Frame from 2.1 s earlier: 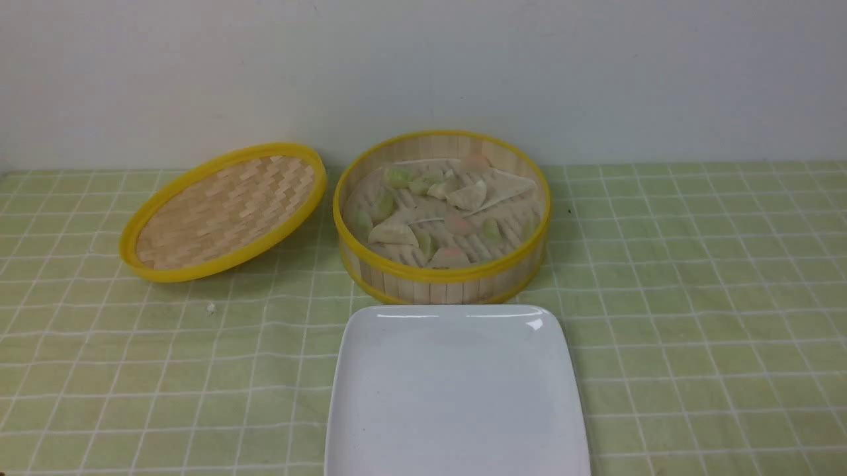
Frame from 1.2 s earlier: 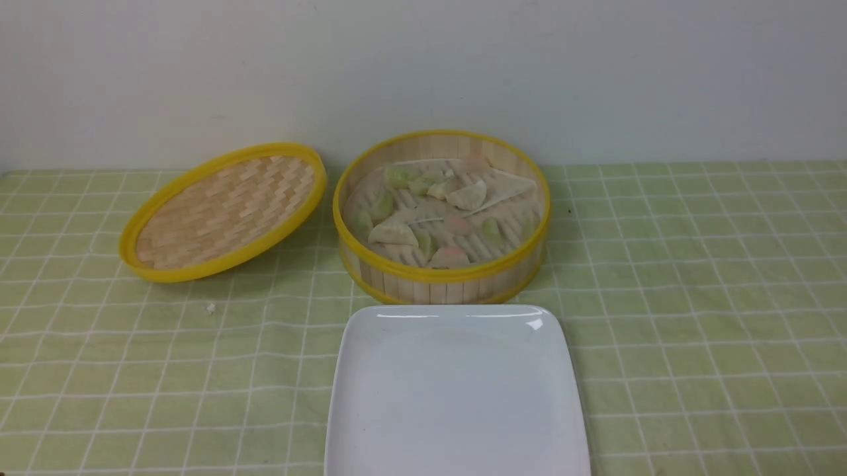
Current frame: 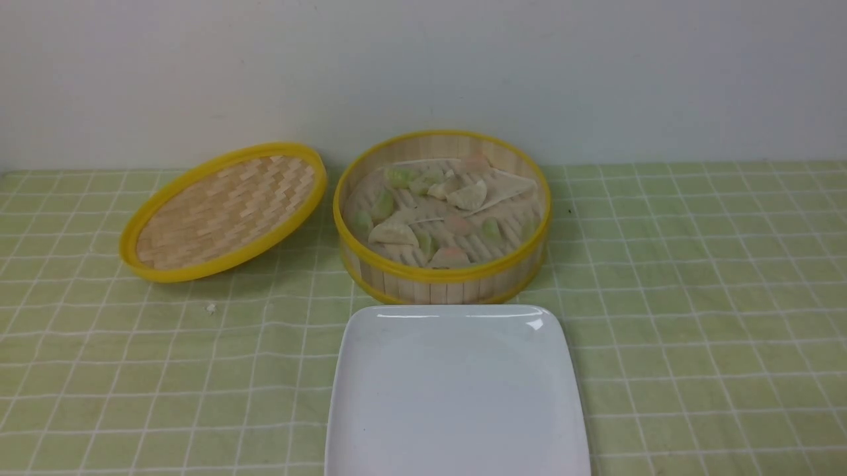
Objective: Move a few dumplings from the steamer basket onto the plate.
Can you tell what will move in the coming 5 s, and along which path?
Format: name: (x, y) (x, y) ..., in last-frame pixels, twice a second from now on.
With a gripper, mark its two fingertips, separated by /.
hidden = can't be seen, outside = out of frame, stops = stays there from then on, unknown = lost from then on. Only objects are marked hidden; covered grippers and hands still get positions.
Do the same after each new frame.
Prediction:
white dumpling: (393, 234) (393, 234) (393, 234) (393, 234) (393, 234) (393, 234) hidden (383, 216) (397, 291) (397, 400) (384, 423)
green dumpling: (423, 242) (423, 242) (423, 242) (423, 242) (423, 242) (423, 242) (428, 240) (445, 233) stops
robot's left gripper: outside outside outside (177, 210)/(177, 210) (357, 167)/(357, 167) (405, 194)/(420, 216) (390, 230)/(397, 246) (384, 175)/(390, 184) (389, 329)/(399, 336) (378, 382)/(404, 402) (365, 300)/(367, 301)
robot's right gripper: outside outside outside outside (834, 305)/(834, 305) (792, 307)/(792, 307) (790, 307)/(790, 307) (781, 305)/(781, 305) (772, 289)/(772, 289) (767, 251)/(767, 251) (582, 163)/(583, 163)

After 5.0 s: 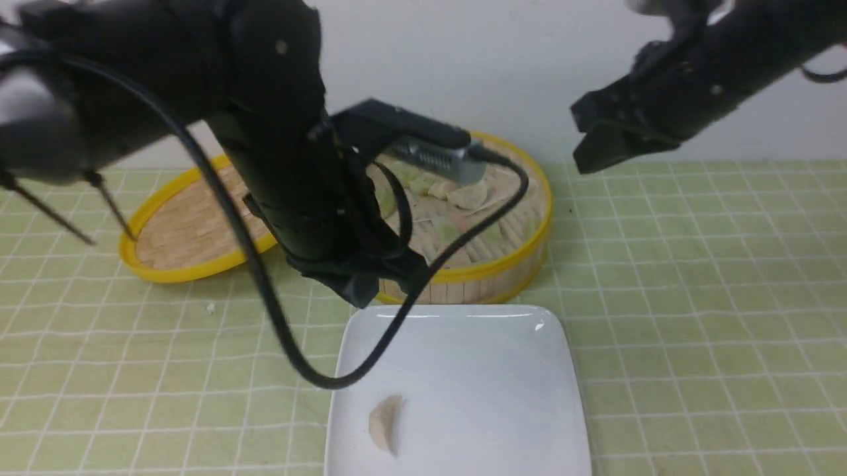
green dumpling: (491, 233) (490, 233) (488, 233) (511, 194) (517, 373) (463, 428) stops
robot's left gripper: (365, 300)/(367, 301) (318, 230)/(318, 230) (280, 200)/(280, 200) (272, 196)/(272, 196) (273, 197)/(273, 197) (285, 202)/(285, 202) (242, 196)/(242, 196) (239, 257)/(239, 257) (220, 255)/(220, 255) (45, 316)/(45, 316) (42, 325)/(42, 325)
robot's right gripper: (582, 163)/(583, 163) (467, 204)/(493, 196) (473, 226)/(486, 223) (496, 182)/(507, 180) (501, 356)/(513, 350) (463, 394)/(503, 375) (654, 150)/(656, 149) outside outside stops

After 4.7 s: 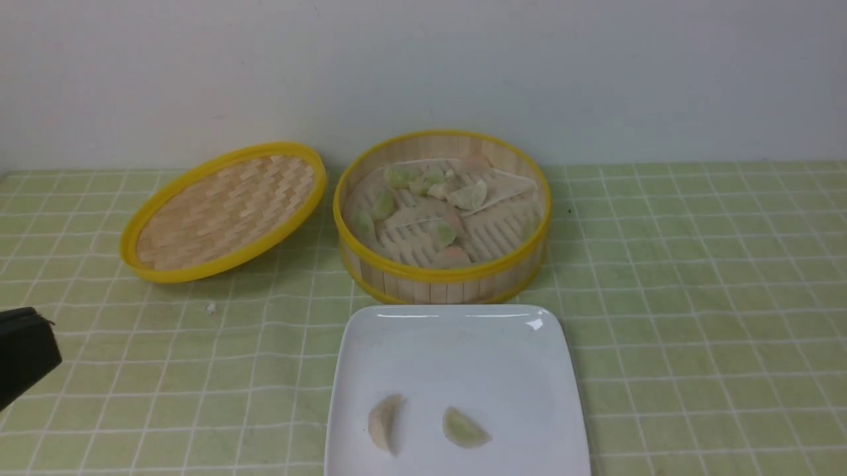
robot's left gripper: (45, 338)/(45, 338) (51, 325)/(51, 325) (49, 466)/(49, 466) outside stops

